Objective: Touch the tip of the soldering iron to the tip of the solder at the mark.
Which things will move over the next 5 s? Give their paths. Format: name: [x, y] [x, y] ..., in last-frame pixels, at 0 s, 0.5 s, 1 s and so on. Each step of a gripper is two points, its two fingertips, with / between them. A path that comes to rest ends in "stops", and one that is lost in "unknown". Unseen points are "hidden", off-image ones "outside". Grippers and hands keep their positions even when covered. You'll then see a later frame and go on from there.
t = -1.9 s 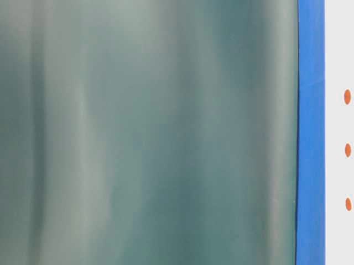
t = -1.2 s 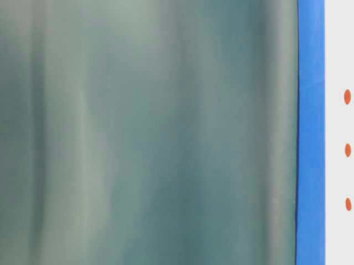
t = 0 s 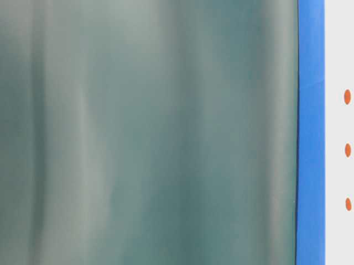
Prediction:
red-handled soldering iron: hidden hidden hidden hidden [352, 2] [317, 30] [291, 46] [284, 45] [282, 46] [278, 51] [288, 83]
yellow solder wire: hidden hidden hidden hidden hidden [294, 235] [303, 235] [319, 236] [347, 237] [352, 237] [352, 237]
right gripper: outside outside outside outside outside [309, 20]/[304, 26] [304, 21]/[300, 28] [297, 23]/[293, 30] [294, 24]/[290, 30] [290, 30]/[287, 36] [300, 66]/[296, 72]

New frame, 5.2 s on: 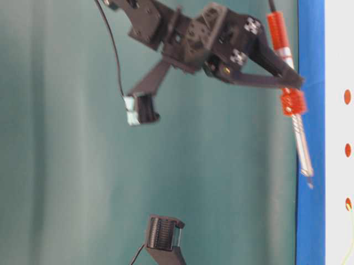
red-handled soldering iron: [292, 97] [324, 109] [325, 109] [326, 109] [326, 109] [326, 109] [326, 109] [326, 109] [305, 104] [283, 64] [281, 58]
yellow solder wire: [352, 237] [352, 237] [352, 237] [352, 237] [352, 237] [352, 237] [336, 241] [309, 247] [304, 252] [307, 253] [295, 235]
right gripper: [304, 81]/[300, 87] [338, 92]/[334, 99] [338, 92]/[335, 99] [339, 92]/[335, 99] [339, 92]/[335, 99] [339, 92]/[335, 99] [339, 92]/[335, 99] [339, 92]/[335, 99] [317, 87]/[313, 94] [294, 44]/[291, 51] [292, 36]/[289, 43]

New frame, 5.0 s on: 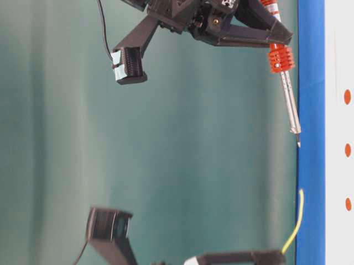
red-handled soldering iron: [280, 57] [280, 57] [292, 58] [304, 58] [316, 60] [323, 62] stops
yellow solder wire: [294, 234] [321, 213] [327, 212] [332, 211] [335, 210] stops
left gripper: [285, 259]/[283, 254] [328, 216]/[326, 210] [334, 214]/[332, 208] [340, 212]/[338, 207] [343, 211]/[341, 206] stops
right gripper: [292, 35]/[289, 43] [292, 35]/[289, 43] [304, 36]/[301, 43] [316, 36]/[313, 43] [328, 38]/[325, 45] [335, 39]/[332, 47] stops

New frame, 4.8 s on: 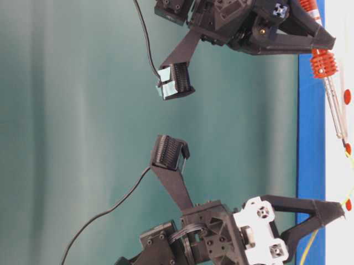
red-handled soldering iron: [323, 62] [323, 62] [323, 62] [304, 58] [281, 32] [275, 23] [274, 18] [280, 17] [300, 16] [311, 18] [323, 20]
yellow solder wire: [335, 210] [335, 211] [290, 228] [286, 230] [277, 215] [262, 191] [284, 176] [305, 176] stops
left gripper: [343, 212]/[341, 206] [344, 213]/[342, 208] [282, 251]/[279, 245] [276, 259]/[273, 253] [276, 229]/[273, 224] [278, 180]/[275, 174] [315, 145]/[312, 139] [338, 148]/[334, 142] stops
right gripper: [335, 39]/[332, 47] [335, 39]/[332, 47] [335, 39]/[332, 47] [316, 34]/[313, 42] outside outside outside outside outside outside outside

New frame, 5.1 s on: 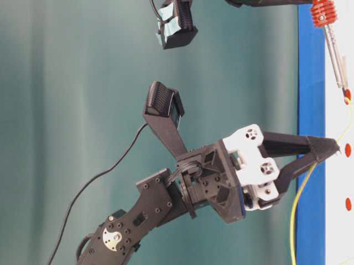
red-handled soldering iron: [325, 20] [325, 20] [325, 20] [325, 20] [325, 20] [325, 20] [308, 20] [281, 18] [253, 15] [236, 14] hidden
yellow solder wire: [308, 177] [308, 177] [308, 177] [308, 177] [307, 177] [266, 193] [264, 211] [285, 216] [306, 221] [319, 224] hidden
left gripper: [339, 149]/[336, 142] [339, 149]/[336, 143] [339, 149]/[336, 143] [339, 149]/[336, 143] [339, 149]/[336, 143] [280, 186]/[278, 180] [264, 226]/[261, 221] outside outside outside outside

